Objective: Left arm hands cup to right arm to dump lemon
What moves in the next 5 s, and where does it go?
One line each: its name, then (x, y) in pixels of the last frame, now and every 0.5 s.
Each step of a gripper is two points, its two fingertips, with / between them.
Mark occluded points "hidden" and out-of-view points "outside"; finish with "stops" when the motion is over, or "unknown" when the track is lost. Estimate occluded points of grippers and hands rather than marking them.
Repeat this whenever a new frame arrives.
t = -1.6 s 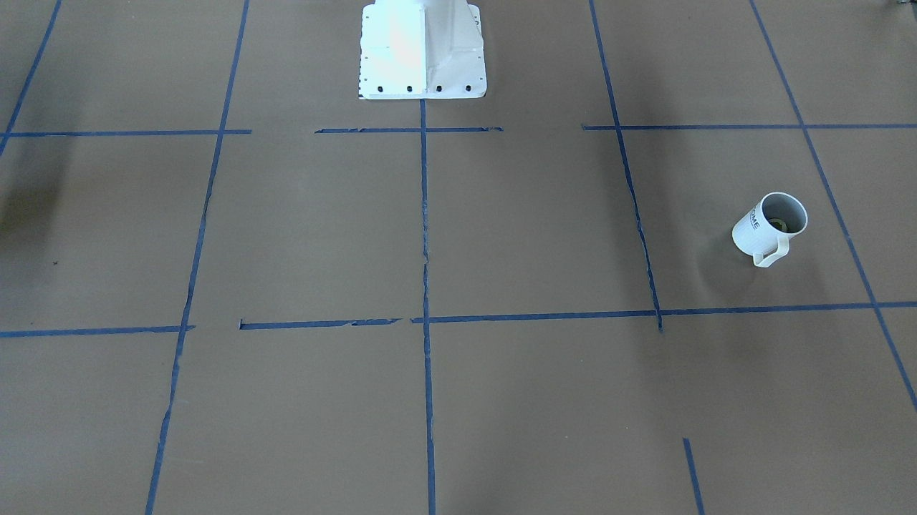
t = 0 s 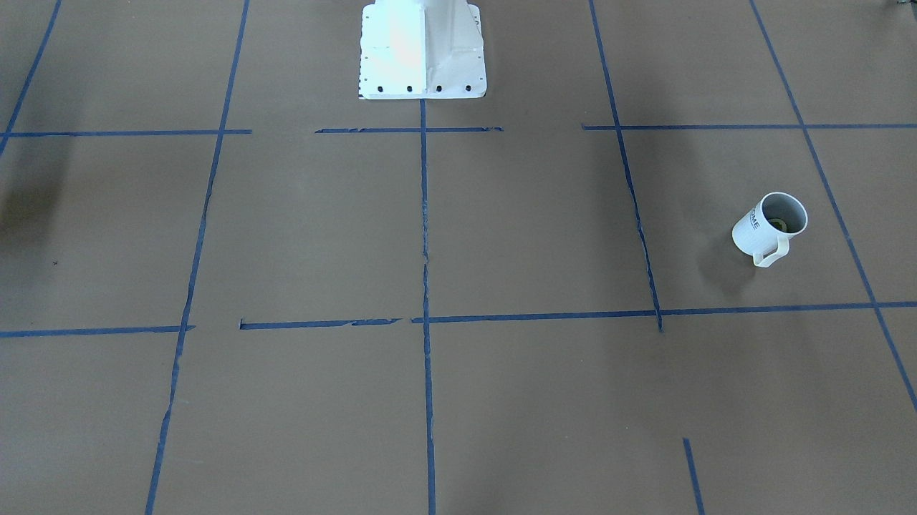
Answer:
white mug: (769, 227) (769, 227) (769, 227) (769, 227) (769, 227) (769, 227) (770, 229) (770, 232) (767, 234) (746, 240) (691, 244)
yellow-green lemon slice: (775, 226) (775, 226) (775, 226) (775, 226) (775, 226) (775, 226) (776, 227) (776, 229) (772, 231) (751, 236) (695, 240)
robot's left gripper: outside outside/(901, 163) (900, 198)/(846, 195) (851, 209)/(801, 206) (836, 215)/(789, 213) (830, 222)/(786, 219) (820, 224)/(789, 221) (802, 221)/(800, 221) (804, 218)/(802, 218) (786, 230)/(784, 230) (732, 232)/(730, 232)
robot's right gripper: outside outside outside outside outside outside outside outside outside outside (43, 238)/outside

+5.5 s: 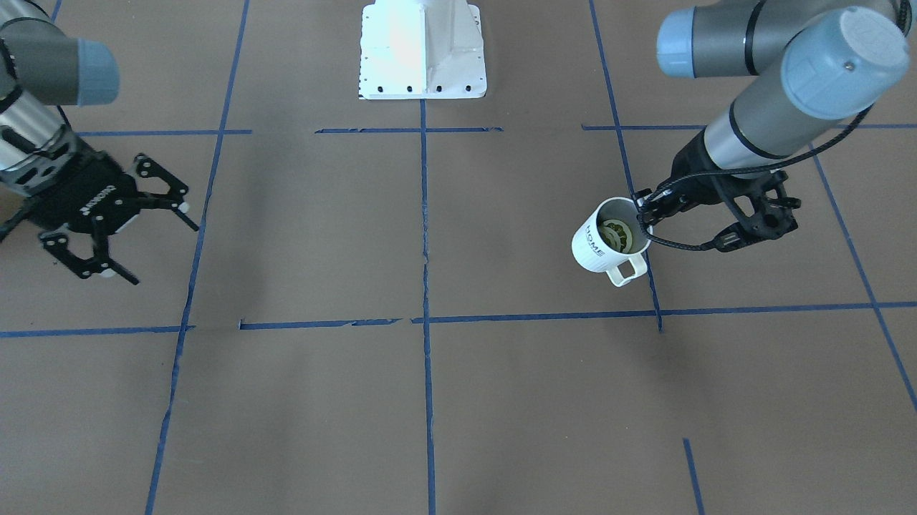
white mug: (610, 239) (545, 240) (499, 232) (465, 218) (432, 205) (412, 197) (408, 195) (404, 194) (369, 200) (285, 217) (201, 234)
yellow-green lemon slice: (613, 235) (547, 237) (500, 230) (465, 216) (431, 203) (411, 195) (407, 194) (403, 193) (370, 198) (288, 216) (206, 234)
robot's left gripper: (645, 222)/(642, 223) (575, 213)/(574, 214) (521, 219)/(519, 220) (479, 200)/(477, 201) (450, 182)/(449, 183) (437, 173)/(435, 174) (433, 171)/(431, 172) (432, 172)/(429, 173) (493, 167)/(446, 185) (586, 210)/(538, 224) (675, 242)/(625, 244)
robot's right gripper: (195, 229)/(140, 278) (328, 206)/(283, 250) (415, 179)/(373, 218) (421, 183)/(379, 221) (420, 183)/(380, 221) (420, 183)/(381, 220) (420, 184)/(380, 221) (419, 188)/(383, 221) (416, 189)/(381, 222) (395, 206)/(353, 238) (299, 246)/(246, 273)

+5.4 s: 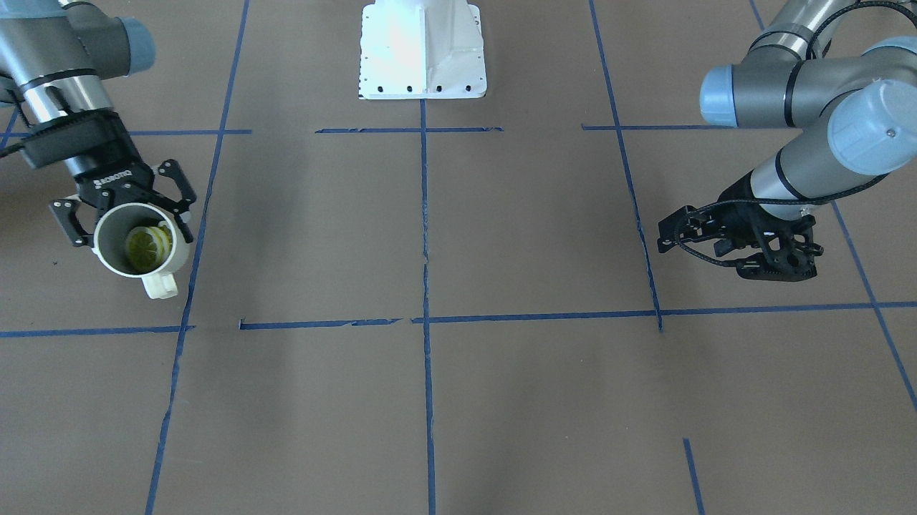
robot's left gripper: (713, 251)/(661, 247) (744, 248)/(689, 245) (738, 244)/(682, 245) (732, 242)/(677, 243) (731, 240)/(675, 240) stops
robot's right gripper: (187, 244)/(126, 269) (58, 224)/outside outside outside outside outside outside outside outside outside outside

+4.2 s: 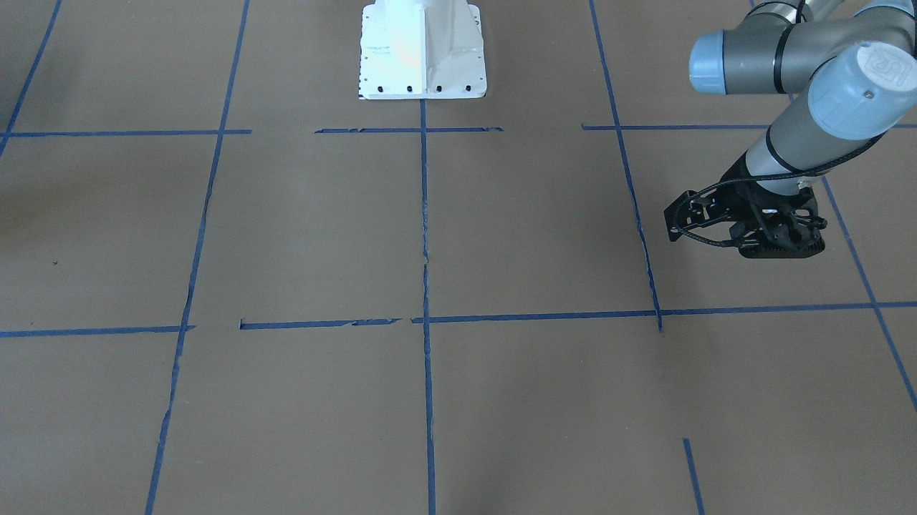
robot's left gripper: (729, 236)/(672, 236) (728, 236)/(672, 236) (728, 236)/(672, 236) (729, 234)/(673, 234) (729, 233)/(673, 232) (729, 233)/(673, 233) (729, 233)/(672, 233) (727, 233)/(671, 232) (716, 229)/(660, 225) (700, 224)/(643, 219) (665, 217)/(610, 209)
robot's right gripper: outside outside outside outside outside outside outside outside outside (83, 298)/(18, 329) (250, 298)/(194, 326)

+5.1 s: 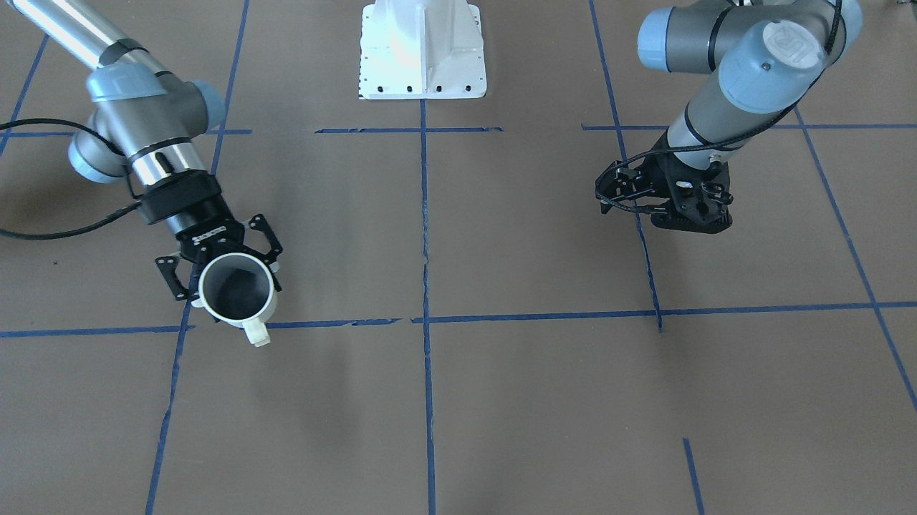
white mug: (236, 292) (345, 275) (423, 262) (435, 257) (446, 252) (448, 250) (450, 248) (452, 247) (452, 246) (453, 245) (478, 262)
robot's left gripper: (660, 216)/(605, 209) (603, 212)/(549, 216) (560, 217)/(504, 227) (527, 227)/(474, 239) (506, 231)/(462, 241) (493, 228)/(460, 235) (484, 230)/(467, 233) (485, 231)/(468, 234) (486, 232)/(470, 235) (479, 233)/(477, 234) (482, 241)/(480, 241)
robot's right gripper: (275, 294)/(220, 321) (405, 270)/(356, 289) (449, 264)/(404, 281) (462, 257)/(418, 273) (466, 252)/(422, 269) (468, 250)/(425, 267) (469, 250)/(425, 267) (470, 245)/(427, 262) stops

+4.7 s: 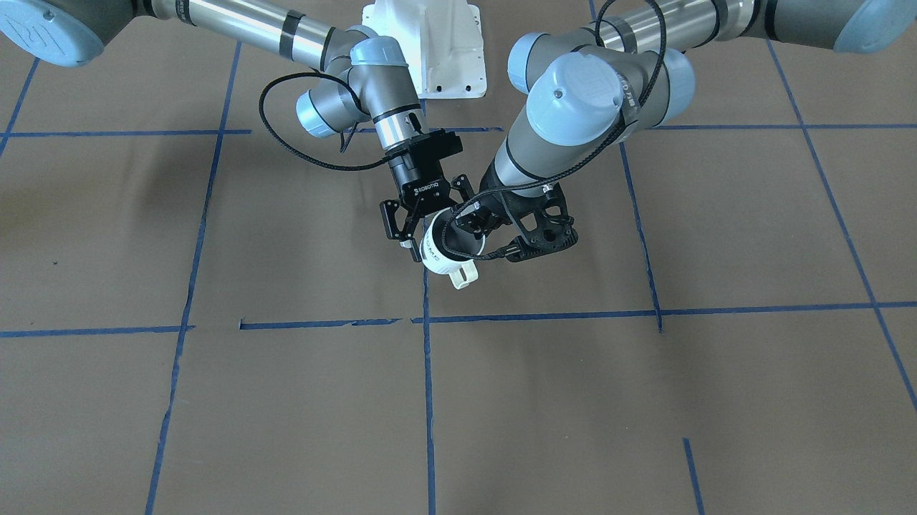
white mug: (453, 245) (490, 270) (527, 295) (600, 295) (714, 263) (745, 246) (751, 233) (754, 223) stops
robot's left gripper: (479, 234)/(477, 234) (484, 249)/(482, 250) (517, 285)/(515, 286) (642, 296)/(640, 297) (761, 266)/(758, 266) (818, 205)/(816, 205) (802, 208)/(799, 208) (783, 214)/(781, 214) (782, 212)/(774, 212) (855, 197)/(811, 192) outside
robot's right gripper: (469, 241)/(422, 260) (468, 240)/(421, 259) (469, 236)/(423, 256) (460, 246)/(411, 268) (403, 310)/(346, 333) (252, 332)/(185, 356) (86, 315)/(13, 347) (50, 303)/outside (44, 299)/outside (24, 293)/outside outside

